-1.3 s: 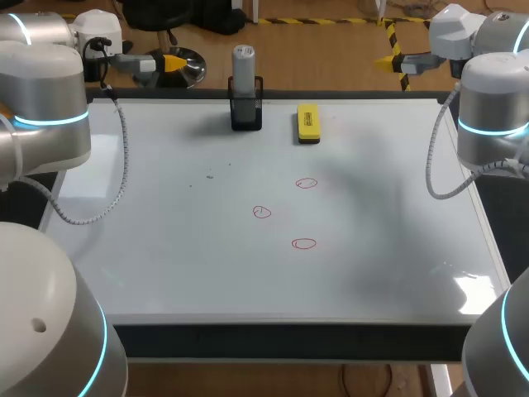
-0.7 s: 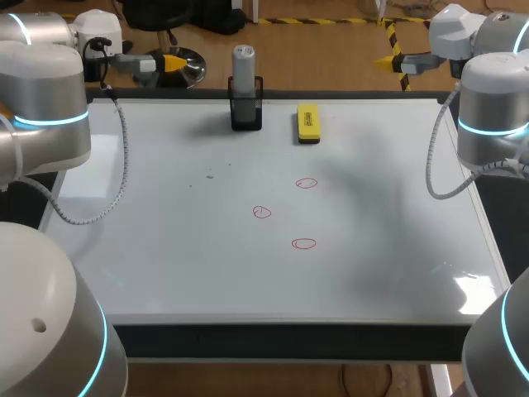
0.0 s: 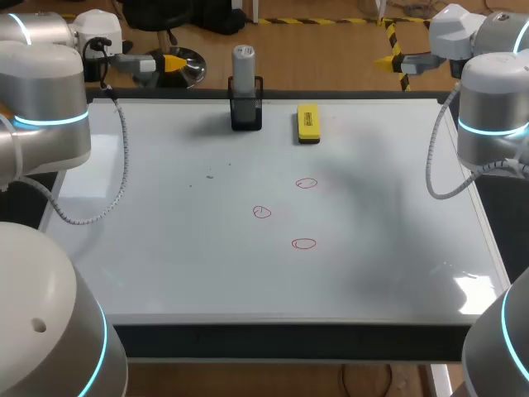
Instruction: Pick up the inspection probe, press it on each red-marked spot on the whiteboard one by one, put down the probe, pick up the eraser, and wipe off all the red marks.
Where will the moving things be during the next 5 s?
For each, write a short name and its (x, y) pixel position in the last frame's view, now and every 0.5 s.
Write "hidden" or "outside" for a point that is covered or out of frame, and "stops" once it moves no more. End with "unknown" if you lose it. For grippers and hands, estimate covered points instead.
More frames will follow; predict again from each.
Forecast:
robot's left gripper: (156, 52) (156, 52) (157, 51) (171, 38) (189, 33) (206, 37) (223, 43) (235, 48) (234, 55) (237, 63) (248, 69)

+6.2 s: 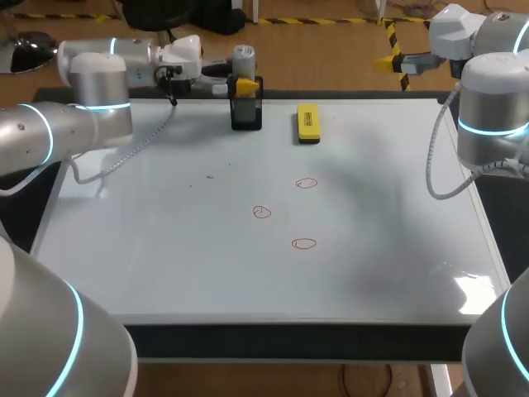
gray inspection probe: (244, 83) (241, 82) (241, 78) (241, 65) (237, 50) (229, 40) (221, 29) (205, 31) (183, 43) (167, 58) (155, 74)
robot's left gripper: (252, 73) (249, 72) (248, 67) (249, 53) (248, 32) (241, 23) (229, 16) (211, 17) (189, 32) (172, 45) (162, 61)

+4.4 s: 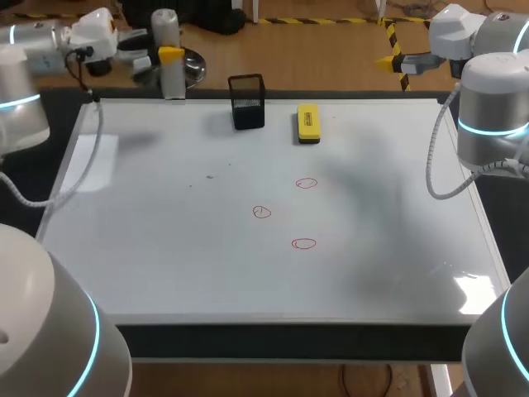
gray inspection probe: (169, 55) (155, 73) (155, 79) stops
robot's left gripper: (176, 40) (162, 58) (160, 65) stops
robot's right gripper: (401, 44) (401, 44) (401, 44) (401, 44) (382, 49) (361, 68) (357, 76) (349, 81) (335, 81) (331, 86) (325, 94)

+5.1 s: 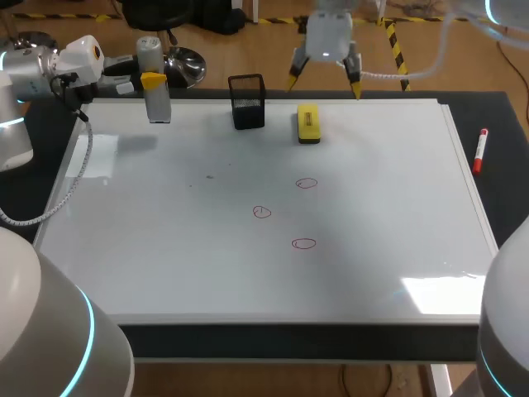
yellow whiteboard eraser: (308, 124) (308, 124) (308, 124) (308, 124) (308, 124) (308, 124) (309, 123) (312, 122) (316, 120) (330, 114) (359, 102)
robot's right gripper: (323, 95) (323, 97) (323, 104) (318, 109) (313, 114) (312, 121) (312, 119) (313, 120) (316, 120) (333, 110) (363, 99)

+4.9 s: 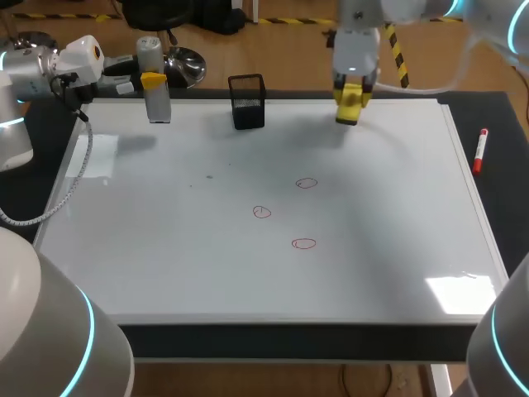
gray inspection probe: (154, 79) (154, 79) (154, 79) (154, 79) (154, 79) (154, 79) (167, 87) (186, 99) (213, 120) (238, 143) (255, 163)
yellow whiteboard eraser: (350, 104) (384, 97) (411, 97) (421, 99) stops
robot's left gripper: (160, 66) (160, 66) (160, 66) (160, 66) (160, 66) (160, 66) (170, 66) (193, 86) (219, 104) (249, 131) (263, 149)
robot's right gripper: (355, 101) (391, 94) (419, 95) (428, 98) stops

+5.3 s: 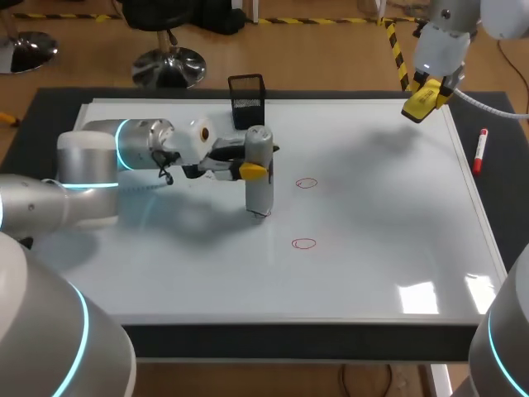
gray inspection probe: (260, 170) (261, 173) (260, 174) (259, 175) (258, 176) (243, 158) (228, 141) (206, 121) (178, 101) (165, 95) (163, 95)
robot's left gripper: (268, 157) (270, 161) (269, 163) (267, 165) (267, 166) (261, 154) (243, 135) (210, 104) (181, 85) (167, 79) (166, 80)

